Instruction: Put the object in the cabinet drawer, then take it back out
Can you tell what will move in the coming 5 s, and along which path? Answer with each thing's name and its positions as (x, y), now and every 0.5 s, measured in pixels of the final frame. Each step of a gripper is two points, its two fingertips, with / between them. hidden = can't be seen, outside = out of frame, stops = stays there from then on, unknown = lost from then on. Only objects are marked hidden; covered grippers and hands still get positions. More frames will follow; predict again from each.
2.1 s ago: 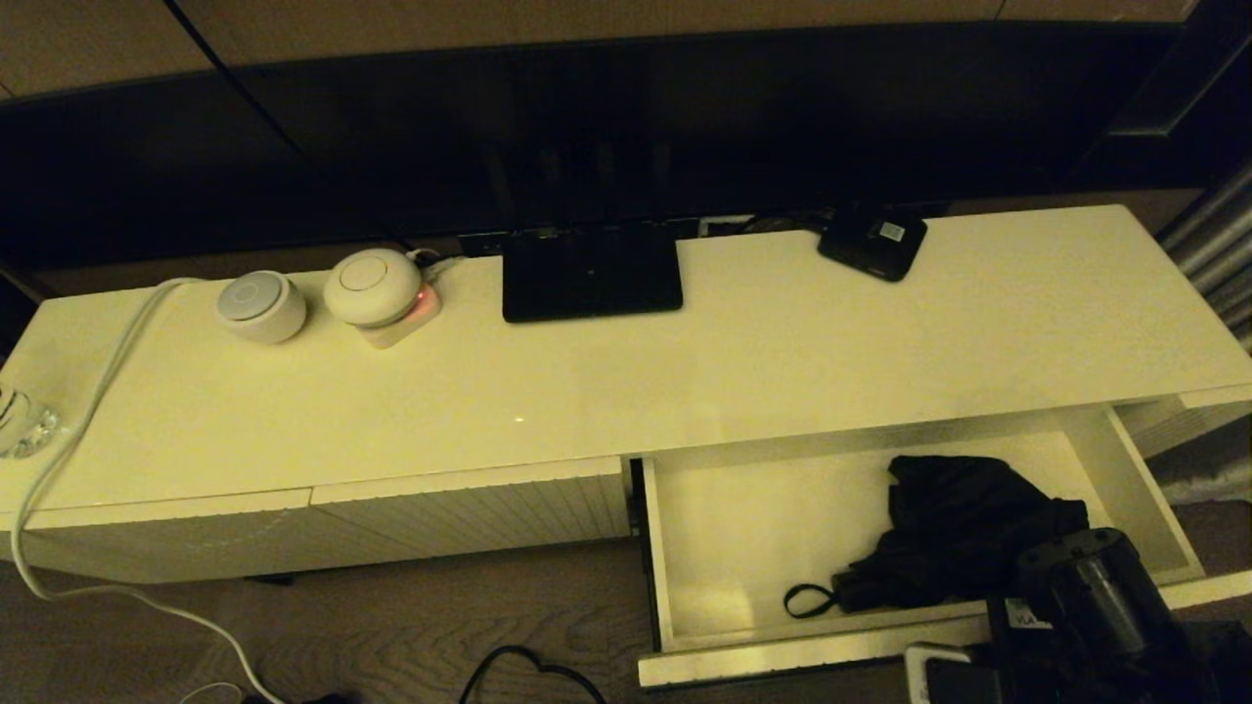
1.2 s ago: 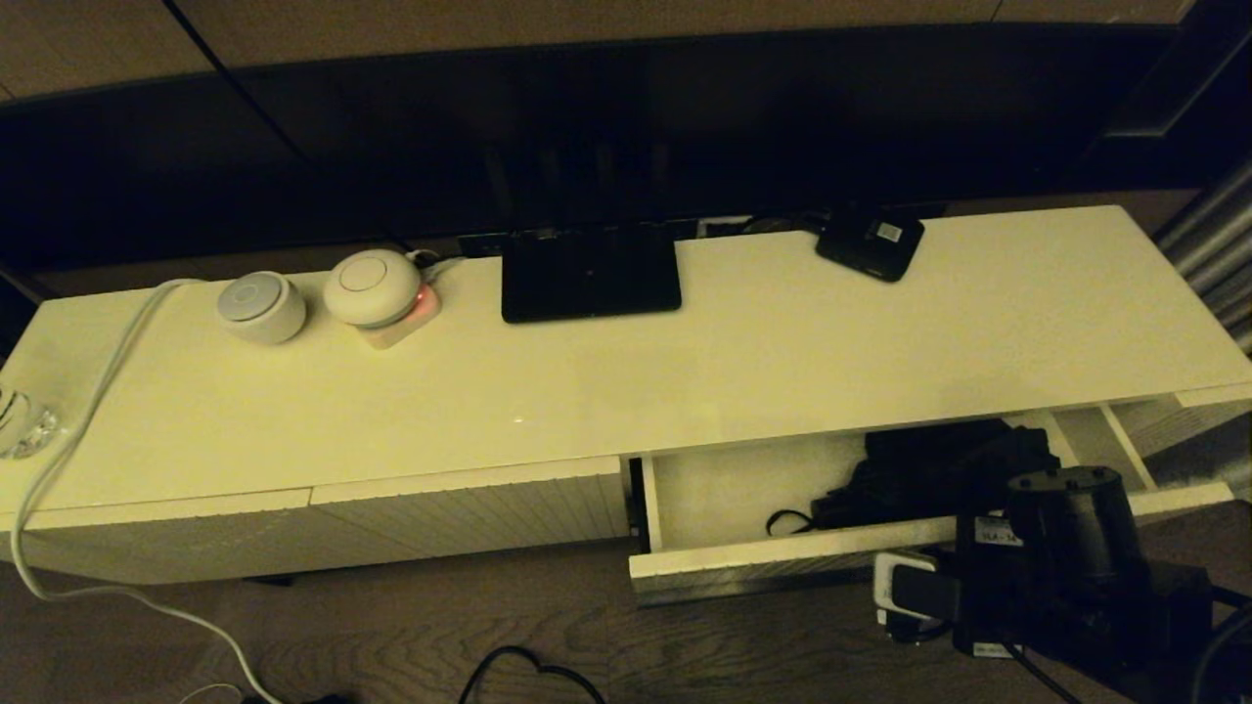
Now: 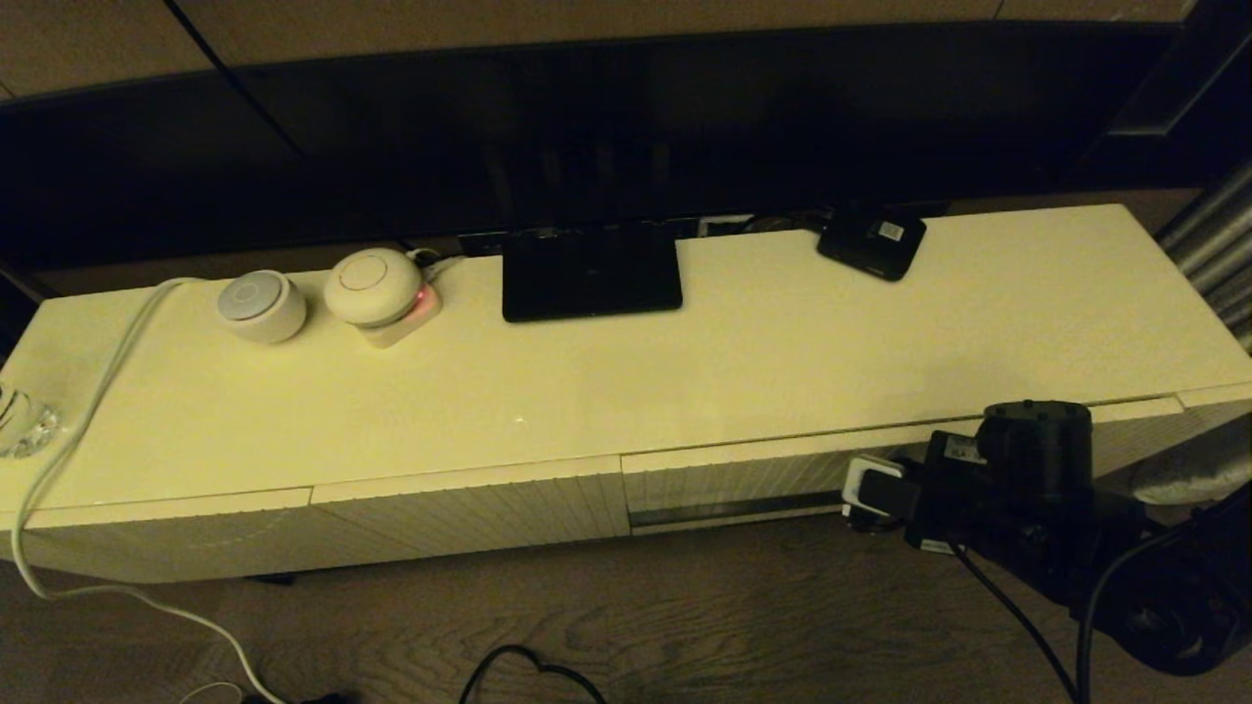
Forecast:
robot's right gripper: (897, 459)/(897, 457) (921, 487)/(922, 485) (1013, 628)/(1013, 626) outside outside outside (953, 668)/(947, 630) (936, 689)/(920, 599) (922, 702)/(894, 597) (894, 661)/(871, 558) (887, 638)/(868, 538)

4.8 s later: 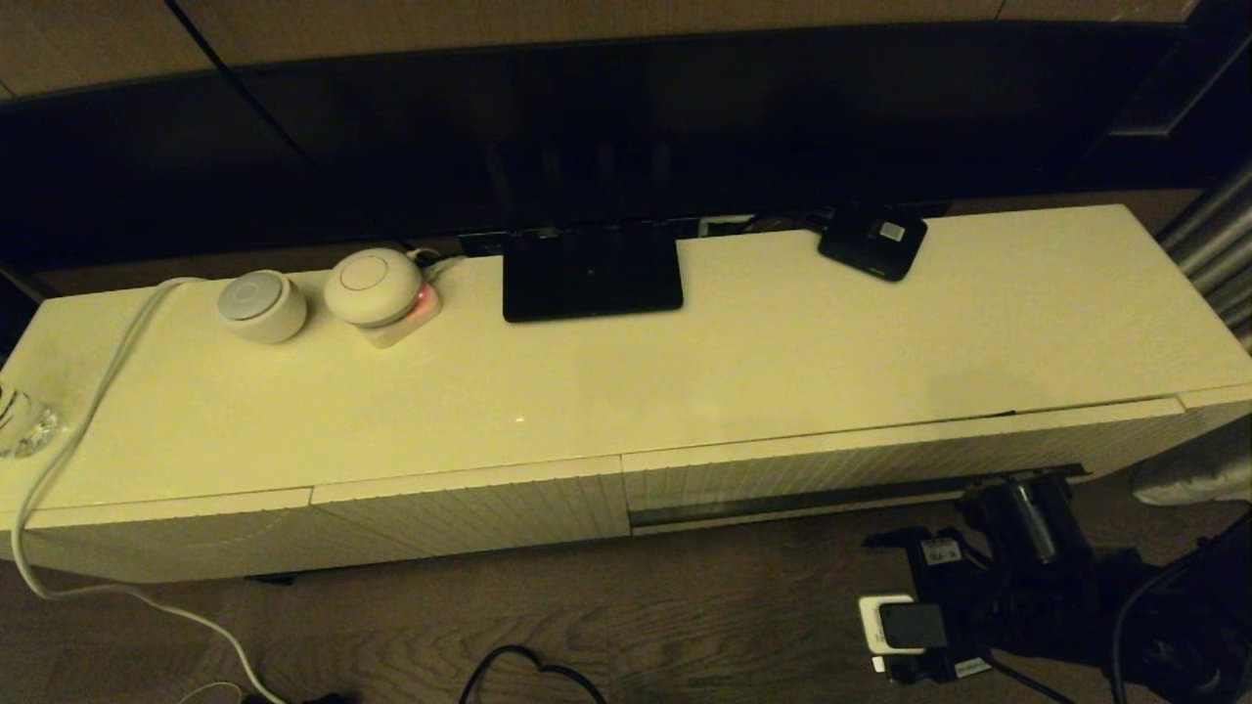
robot's right gripper: (888, 646)/(868, 544) (888, 627)/(871, 530) (886, 603)/(874, 510) (880, 585)/(872, 496) (877, 584)/(869, 496) (877, 593)/(868, 504) (888, 625)/(875, 533) (891, 617)/(879, 524) (882, 574)/(876, 485) stops

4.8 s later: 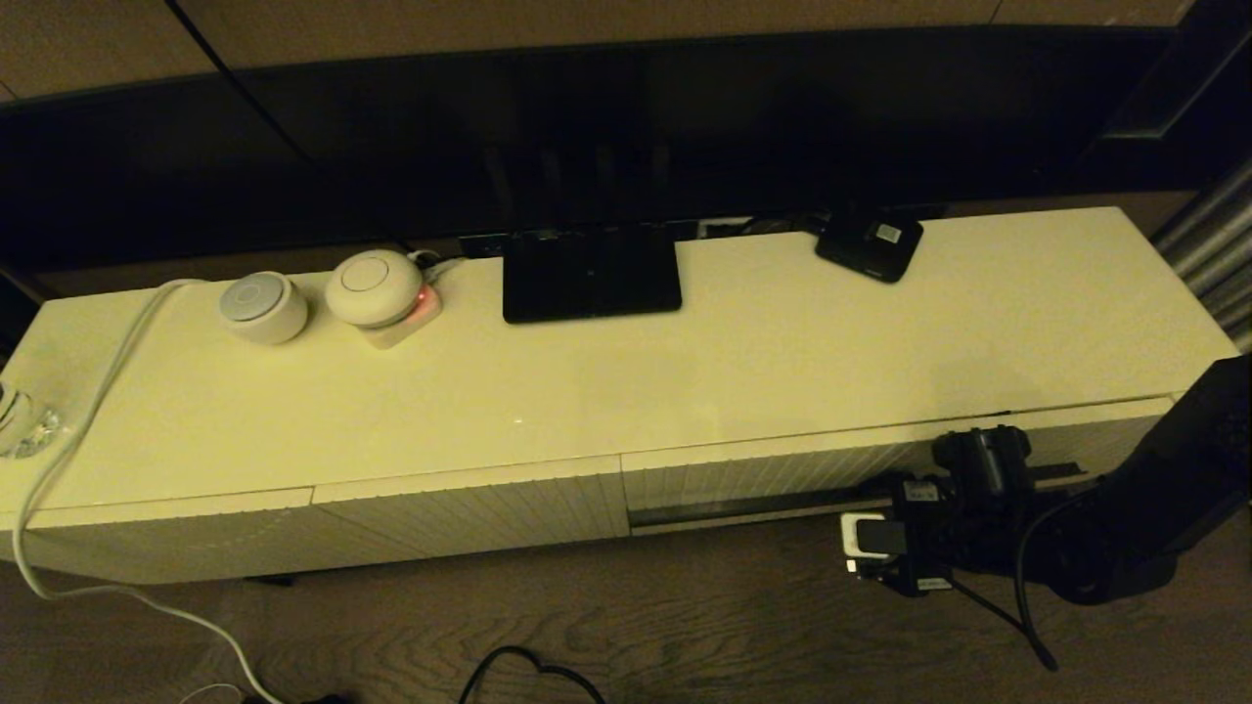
white cabinet drawer: (880, 418) (880, 418) (885, 433) (893, 455) (901, 476) stops
robot's right gripper: (875, 562)/(871, 478) (883, 585)/(877, 500) (890, 623)/(879, 531) (896, 659)/(880, 561) (912, 693)/(892, 588) (922, 684)/(905, 577) (946, 663)/(934, 549) outside/(1000, 594) outside/(1106, 624) (1192, 680)/(1194, 678) (1101, 593)/(1103, 592)

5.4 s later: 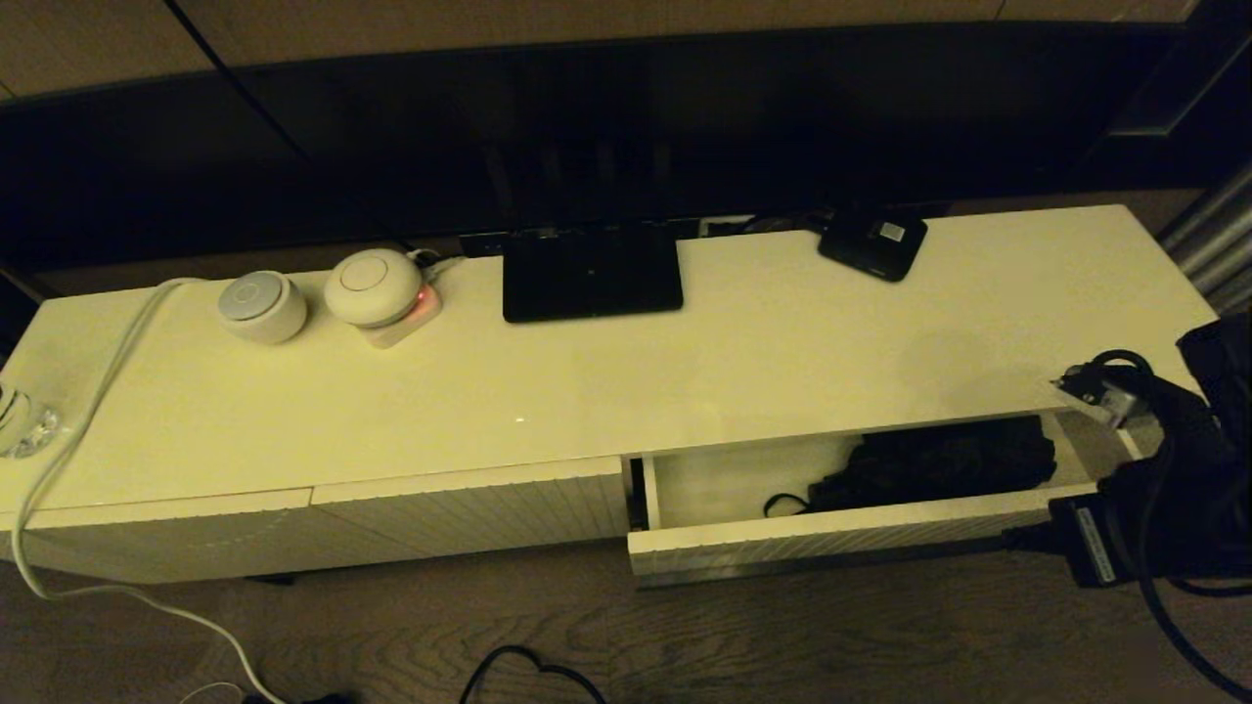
white cabinet drawer: (898, 467) (898, 467) (898, 467) (899, 469) (902, 479) (906, 489) (907, 494) (911, 504) (914, 515) stops
black folded umbrella: (933, 456) (933, 456) (933, 456) (934, 458) (938, 468) (941, 478) (945, 485) (949, 496) (953, 505) stops
robot's right gripper: (1007, 539)/(1009, 539) (983, 519)/(985, 519) (973, 505)/(975, 504) (965, 486)/(967, 486) (954, 497)/(956, 497) (957, 520)/(959, 520) (965, 551)/(967, 550) (968, 580)/(970, 580) (973, 610)/(976, 609) (975, 625)/(977, 625) (977, 629)/(979, 628)

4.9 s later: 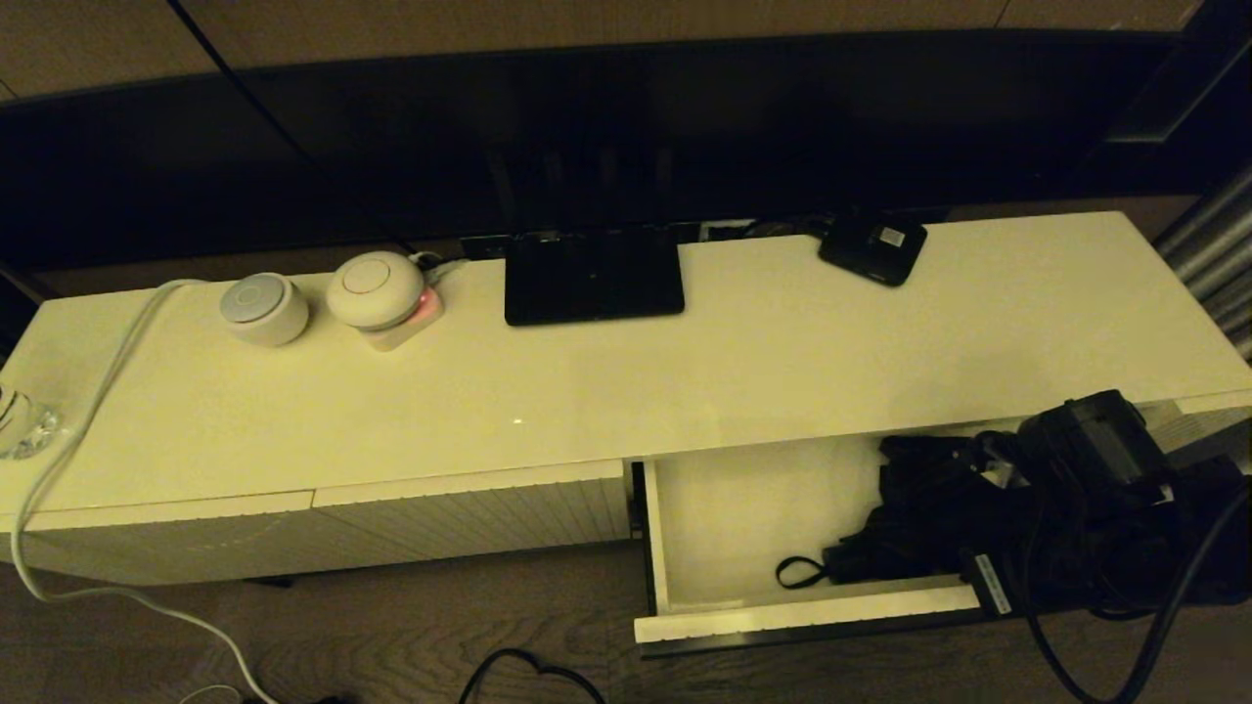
white cabinet drawer: (915, 522) (915, 522) (915, 522) (915, 522) (916, 522) (919, 527) (924, 540) (928, 554) stops
black folded umbrella: (955, 510) (955, 510) (955, 510) (955, 510) (955, 511) (958, 515) (963, 528) (969, 544) stops
robot's right gripper: (977, 630)/(979, 629) (976, 588)/(978, 588) (961, 537)/(963, 537) (935, 542)/(937, 542) (943, 580)/(945, 580) (960, 607)/(962, 606) (990, 628)/(992, 628) (1008, 661)/(1010, 660) (1000, 627)/(1002, 626) (1033, 577)/(1034, 576) (1023, 587)/(1024, 585)

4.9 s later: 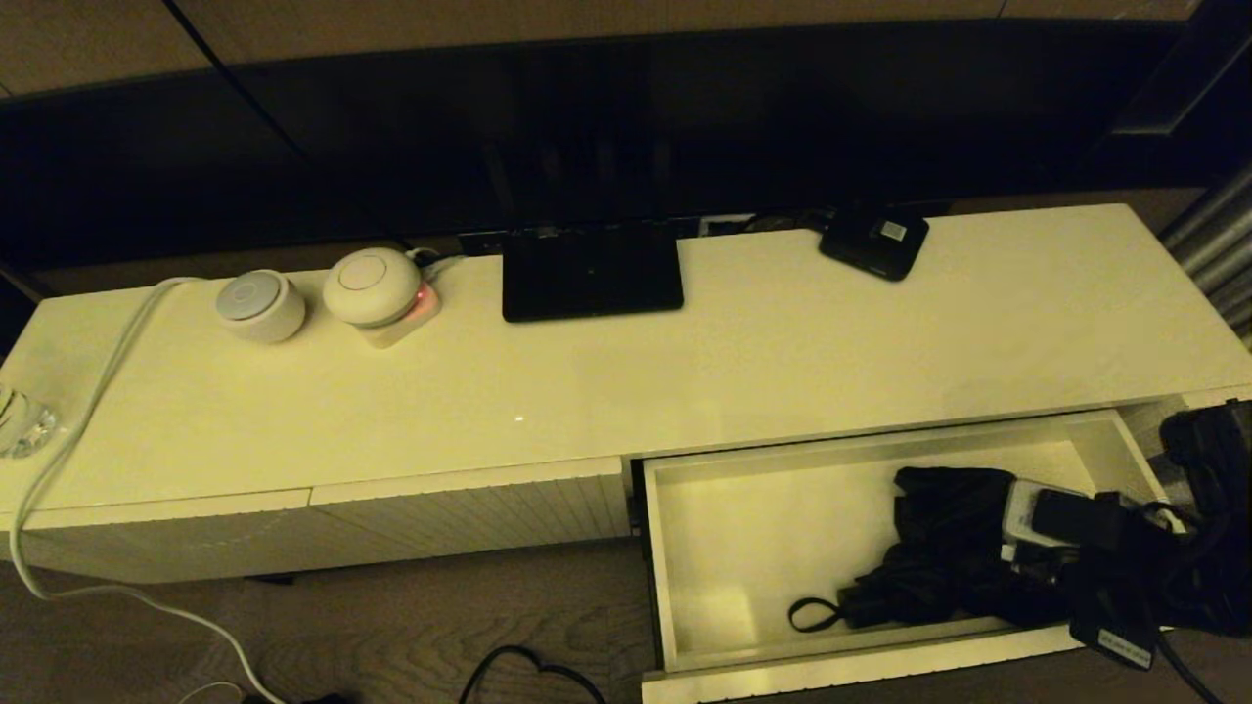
robot's right gripper: (1023, 578)/(1024, 575) (1057, 635)/(1057, 632) (1051, 593)/(1050, 590) (1030, 580)/(1029, 577) (1025, 602)/(1007, 543) (1026, 620)/(997, 529) (1016, 623)/(985, 525) (1008, 626)/(976, 527) (999, 625)/(972, 538) (981, 584)/(979, 577) (995, 570)/(994, 565)

